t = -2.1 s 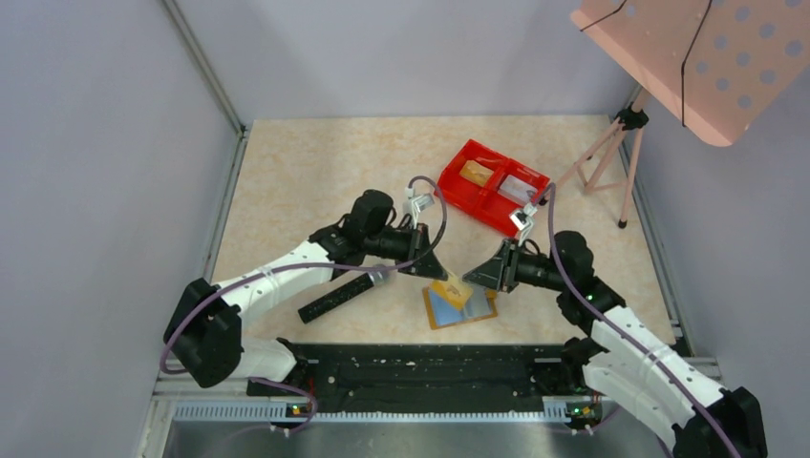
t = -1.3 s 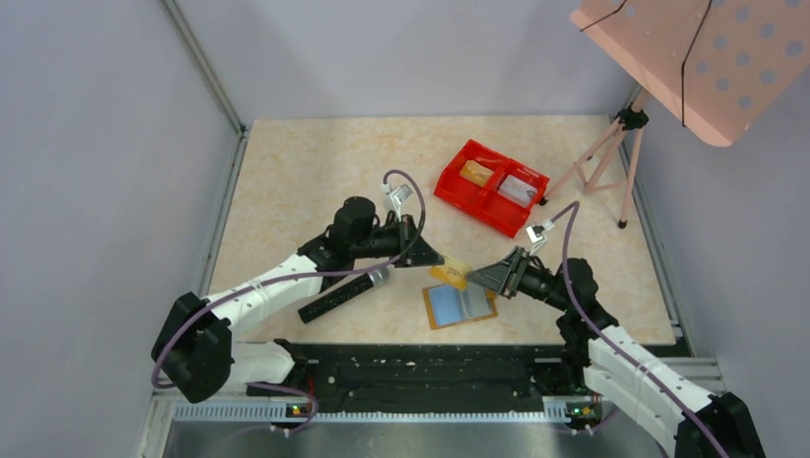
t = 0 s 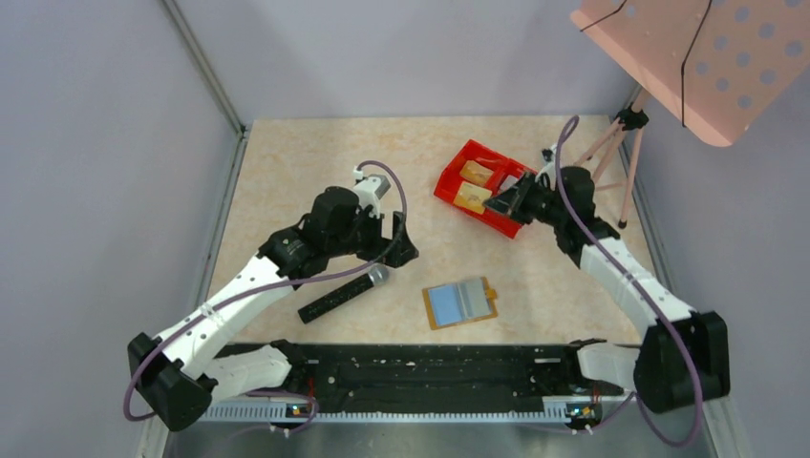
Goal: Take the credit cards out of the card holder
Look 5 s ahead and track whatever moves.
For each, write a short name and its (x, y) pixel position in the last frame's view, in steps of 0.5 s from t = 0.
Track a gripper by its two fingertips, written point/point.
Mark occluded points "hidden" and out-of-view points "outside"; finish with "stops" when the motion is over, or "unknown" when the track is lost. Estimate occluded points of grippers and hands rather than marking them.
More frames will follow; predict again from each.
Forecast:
gold credit card: (472, 197) (476, 173) stops
robot's left gripper: (386, 243)/(417, 252) (353, 247)/(388, 259) (351, 245)/(386, 258) (352, 246)/(386, 260) (352, 246)/(386, 260) (352, 246)/(386, 260) (342, 242)/(379, 253) (366, 252)/(392, 260) (421, 278)/(434, 281) (434, 302)/(439, 303) (438, 307)/(440, 307)
robot's right gripper: (485, 203)/(485, 203) (485, 174)/(485, 174) (483, 168)/(483, 168) (483, 164)/(483, 164) (486, 166)/(487, 167) (487, 163)/(489, 165) (488, 156)/(490, 158) (462, 219)/(467, 220) (475, 282)/(481, 283) (478, 290)/(485, 292) (479, 297)/(486, 298)

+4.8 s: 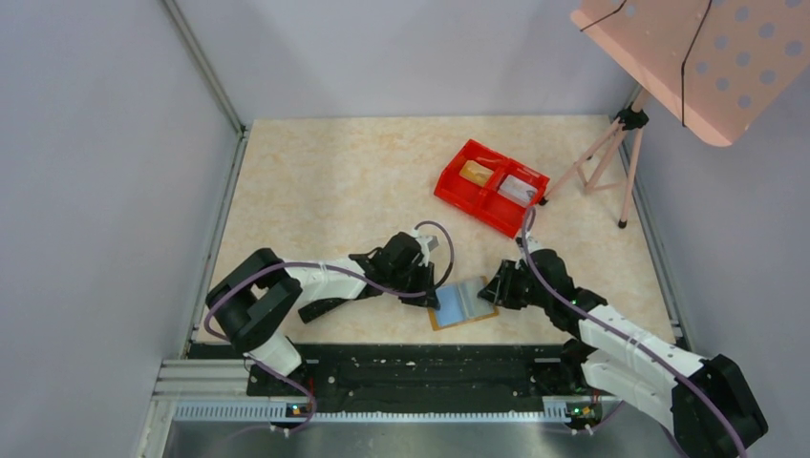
robot's right gripper: (479, 294)/(485, 296) (481, 297)/(488, 299) (482, 299)/(490, 300) (470, 295)/(474, 296) (462, 297)/(466, 298) stops

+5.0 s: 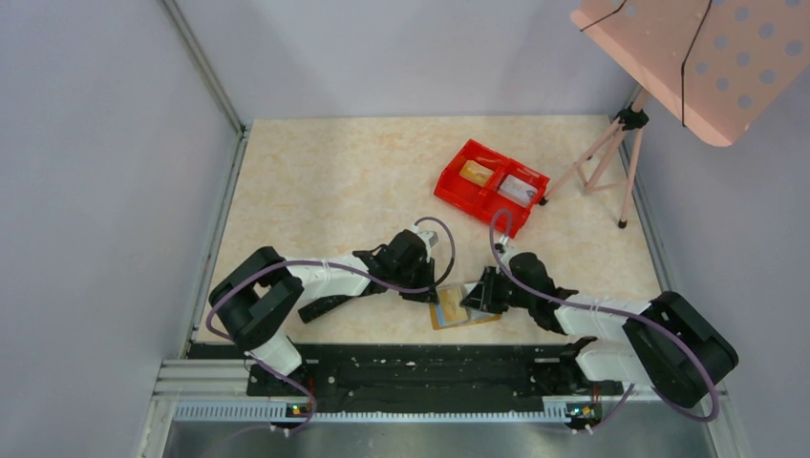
gold credit card: (453, 304) (454, 304) (462, 302) (467, 301) (464, 302) (463, 302) (463, 302) (465, 300) (469, 295) (468, 296) (458, 300)
robot's left gripper: (435, 301)/(438, 302) (435, 301)/(438, 302) (436, 301)/(438, 301) (436, 301)/(438, 301) (436, 301)/(439, 301) (437, 301)/(439, 302) (437, 301)/(439, 302) (438, 301)/(440, 302) (437, 303)/(441, 303) (434, 275)/(454, 279) (440, 279)/(452, 284)
robot's right gripper: (461, 303)/(463, 303) (465, 300)/(465, 300) (472, 298)/(472, 298) (477, 296)/(477, 296) (475, 299)/(476, 299) (475, 299)/(478, 301) (472, 303)/(474, 304) (472, 302)/(472, 302) (484, 287)/(484, 287) (476, 290)/(476, 290) (467, 293)/(467, 293)

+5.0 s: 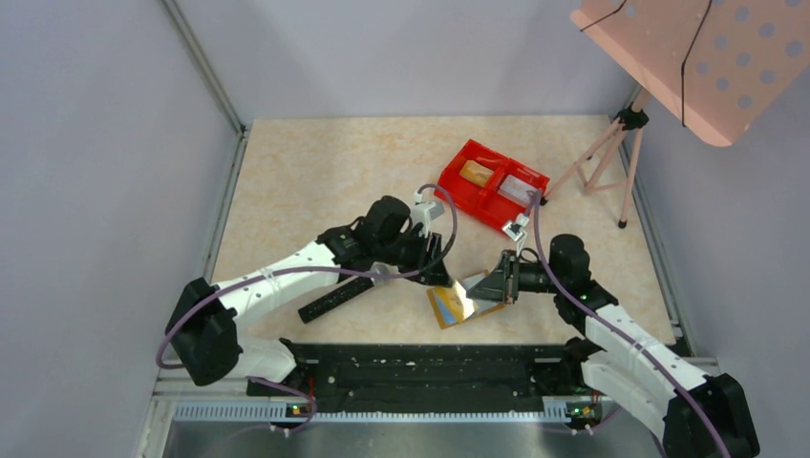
gold credit card: (457, 300) (456, 298) (449, 301) (437, 313) (434, 316) (434, 316) (435, 312) (437, 304) (439, 296) hidden hidden
robot's left gripper: (442, 280)/(451, 283) (443, 280)/(443, 280) (439, 273)/(439, 273) (433, 266)/(433, 266) (421, 292)/(424, 292) (422, 311)/(423, 311) (423, 314)/(424, 314) (425, 316)/(425, 316) (422, 283)/(436, 288) (424, 280)/(440, 297) (420, 276)/(437, 293)
robot's right gripper: (467, 293)/(467, 293) (466, 293)/(466, 293) (465, 279)/(467, 279) (471, 272)/(476, 275) (455, 308)/(460, 309) (446, 318)/(451, 320) (444, 323)/(450, 326) (441, 324)/(441, 324) (448, 308)/(448, 308) (449, 284)/(449, 284) (447, 283)/(447, 283)

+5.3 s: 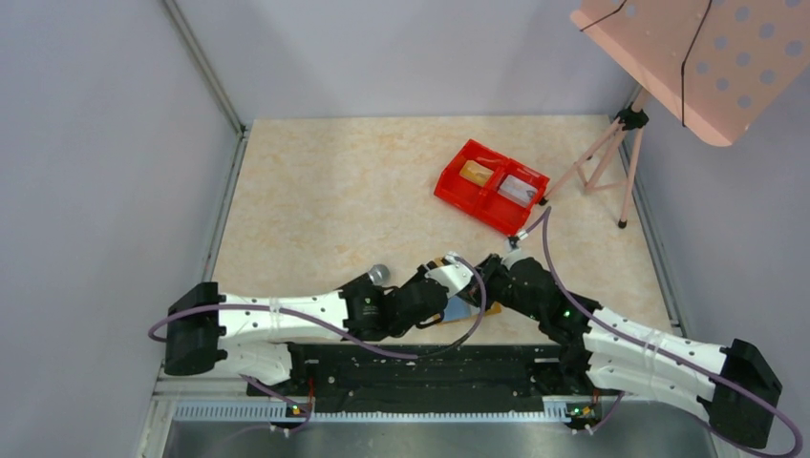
gold credit card: (443, 271) hidden (434, 261) (442, 273) (451, 249) (461, 206) (471, 170) stops
robot's left gripper: (428, 280)/(435, 288) (431, 285)/(431, 285) (424, 273)/(424, 273) (430, 285)/(430, 285) (426, 281)/(429, 282) (387, 258)/(418, 272) (349, 247)/(386, 261) (344, 250)/(381, 263) stops
robot's right gripper: (443, 282)/(443, 282) (449, 273)/(453, 276) (463, 267)/(474, 262) (457, 268)/(461, 262) (458, 268)/(458, 268) (472, 214)/(472, 214) (478, 164)/(478, 164) (480, 160)/(480, 160) (476, 165)/(476, 165) (482, 162)/(482, 162) (481, 160)/(483, 162)

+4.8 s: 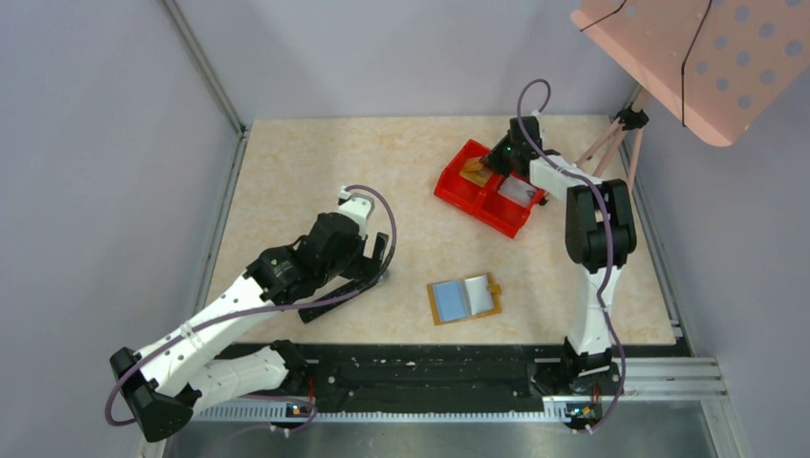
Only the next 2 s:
robot's left gripper: (343, 250)/(380, 263) (343, 250)/(380, 263) (343, 250)/(380, 263) (338, 249)/(376, 261) (340, 234)/(379, 241)
robot's right gripper: (481, 161)/(482, 162) (484, 158)/(487, 162) (489, 157)/(493, 161) (483, 149)/(489, 153) (475, 201)/(508, 202)

